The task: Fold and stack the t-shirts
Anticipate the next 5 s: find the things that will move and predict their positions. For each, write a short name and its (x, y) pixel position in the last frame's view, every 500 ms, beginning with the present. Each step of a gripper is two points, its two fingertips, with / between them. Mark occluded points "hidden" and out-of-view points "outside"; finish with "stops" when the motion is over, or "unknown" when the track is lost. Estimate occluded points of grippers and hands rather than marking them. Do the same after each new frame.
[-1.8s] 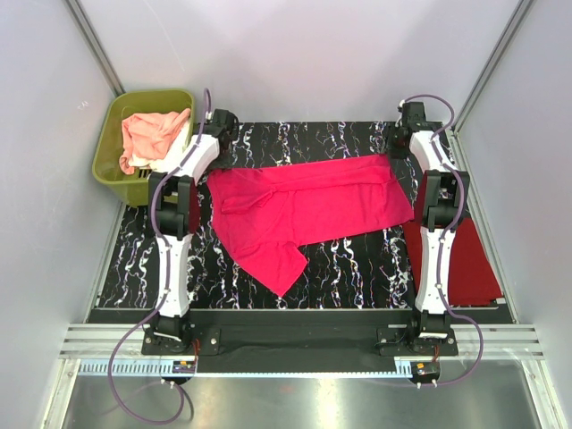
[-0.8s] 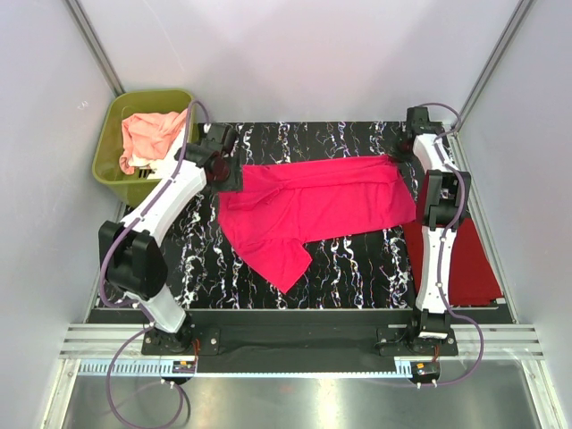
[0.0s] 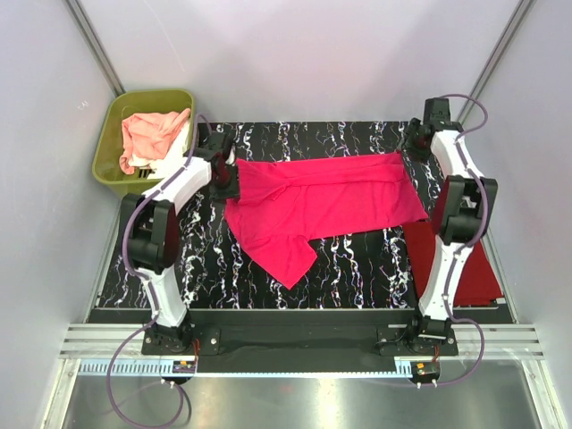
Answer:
bright pink t-shirt: (314, 206) (314, 206) (314, 206) (314, 206) (314, 206) (314, 206) (314, 206) (313, 204) (312, 198) (313, 191) (314, 192)
robot's left gripper: (226, 203)/(236, 201) (228, 203)/(244, 200) (238, 203)/(246, 201) (244, 197)/(244, 197) (244, 182)/(244, 182) (242, 179)/(242, 179) (243, 174)/(243, 174) (240, 168)/(240, 168) (238, 129)/(238, 129) stops
robot's right gripper: (398, 153)/(410, 159) (390, 173)/(400, 179) (391, 176)/(401, 182) (397, 175)/(403, 179) (401, 178)/(405, 181) (400, 174)/(405, 178) (398, 173)/(403, 177) (401, 170)/(401, 170) (405, 136)/(405, 136) (401, 124)/(401, 124) (400, 124)/(400, 124)

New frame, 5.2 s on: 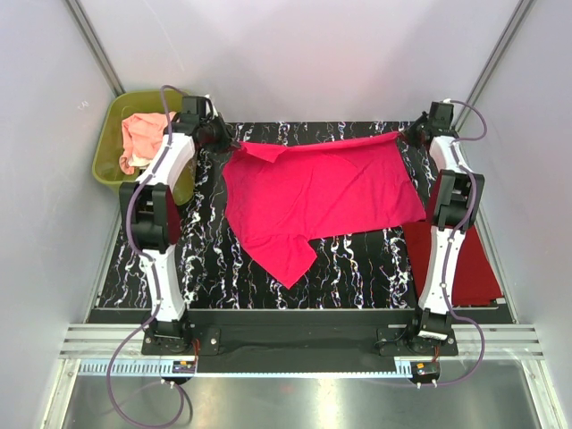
robot's left gripper: (238, 146)/(238, 146) (237, 164)/(237, 164) (238, 178)/(238, 178) (240, 190)/(240, 190) (241, 193)/(241, 193) (239, 200)/(243, 198) (220, 164)/(238, 158) (225, 173)/(238, 168) (224, 168)/(237, 163) (229, 171)/(231, 170) (223, 159)/(223, 159)
robot's right gripper: (399, 136)/(399, 136) (402, 145)/(402, 145) (401, 156)/(401, 156) (402, 158)/(402, 158) (403, 160)/(403, 160) (404, 164)/(404, 164) (404, 144)/(419, 153) (396, 145)/(408, 152) (389, 144)/(399, 150) (391, 145)/(393, 146) (392, 143)/(392, 143)

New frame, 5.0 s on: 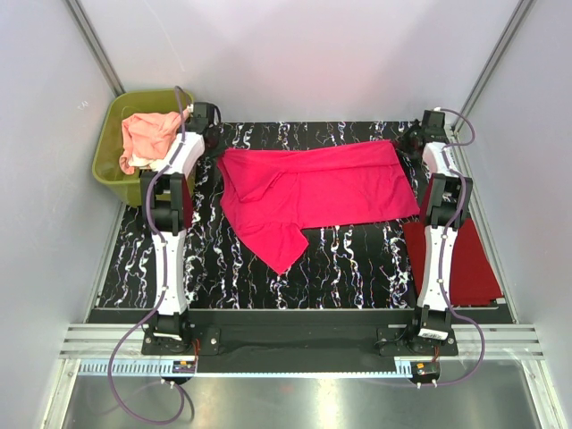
robot's left gripper: (220, 154)/(220, 154) (211, 158)/(225, 154) (229, 169)/(241, 167) (235, 186)/(243, 184) (234, 188)/(239, 186) (238, 191)/(242, 189) (239, 191)/(243, 189) (238, 191)/(242, 189) (238, 191)/(241, 189) (238, 190)/(242, 189) (239, 177)/(243, 175)
robot's right gripper: (391, 142)/(391, 142) (391, 135)/(401, 146) (384, 137)/(388, 140) (282, 171)/(282, 171) (276, 178)/(276, 178) (276, 184)/(276, 184) (274, 187)/(275, 188) (270, 183)/(272, 185) (269, 182)/(271, 184) (269, 183)/(269, 184) (273, 186)/(273, 186)

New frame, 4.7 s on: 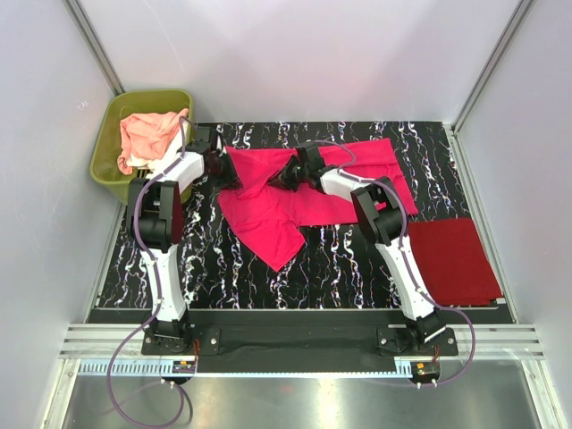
robot's left gripper: (238, 187)/(241, 186) (241, 181)/(244, 178) (239, 183)/(242, 180) (236, 182)/(240, 180) (225, 181)/(238, 174) (234, 193)/(242, 188) (237, 199)/(248, 193) (246, 193)/(246, 193) (236, 200)/(248, 192) (233, 197)/(241, 192) (232, 207)/(239, 203)
robot's right gripper: (270, 184)/(270, 184) (275, 187)/(275, 187) (277, 188)/(277, 188) (284, 184)/(284, 184) (290, 193)/(295, 196) (319, 182)/(326, 186) (340, 182)/(346, 187) (361, 178)/(368, 183) (382, 175)/(392, 181) (397, 189)/(405, 192) (406, 209)/(406, 209)

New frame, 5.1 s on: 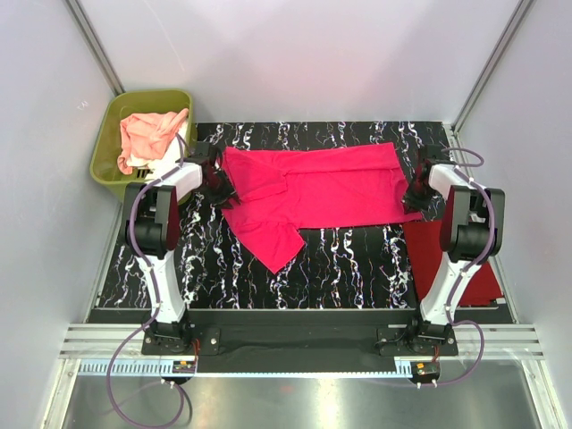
robot's left gripper: (231, 207)/(238, 203) (228, 193)/(239, 188) (233, 169)/(241, 166) (232, 175)/(237, 172) (228, 179)/(239, 173) (232, 188)/(243, 182) (236, 196)/(244, 190) (240, 199)/(243, 197) (245, 191)/(245, 191) (247, 195)/(247, 195) (251, 199)/(251, 199)
robot's right gripper: (407, 213)/(407, 213) (398, 192)/(409, 199) (402, 176)/(403, 177) (391, 166)/(392, 167) (383, 163)/(387, 168) (379, 166)/(385, 173) (381, 170)/(386, 176) (381, 169)/(386, 175) (381, 171)/(386, 177) stops

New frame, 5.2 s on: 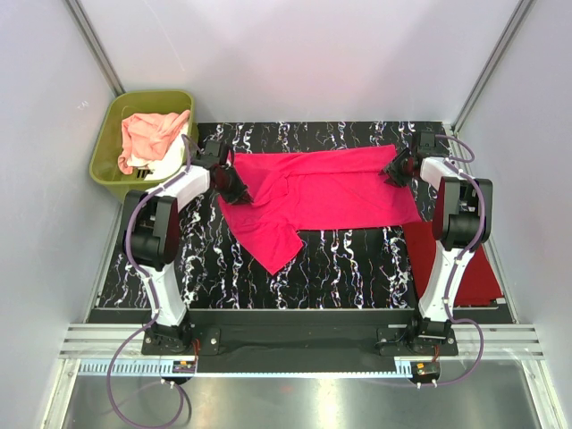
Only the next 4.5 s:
robot's left gripper: (250, 202)/(252, 200) (224, 155)/(238, 150) (227, 152)/(235, 150) (227, 155)/(233, 152) (226, 163)/(230, 161) (226, 163)/(230, 161) (226, 163)/(231, 161) (226, 164)/(231, 161) (226, 165)/(233, 161) (227, 155)/(239, 150)
robot's right gripper: (380, 175)/(386, 181) (362, 170)/(371, 179) (295, 168)/(302, 173) (286, 184)/(291, 187) (287, 187)/(292, 189) (284, 188)/(289, 191) (288, 193)/(288, 193) (291, 194)/(291, 194) (296, 197)/(298, 198) (346, 169)/(361, 175)

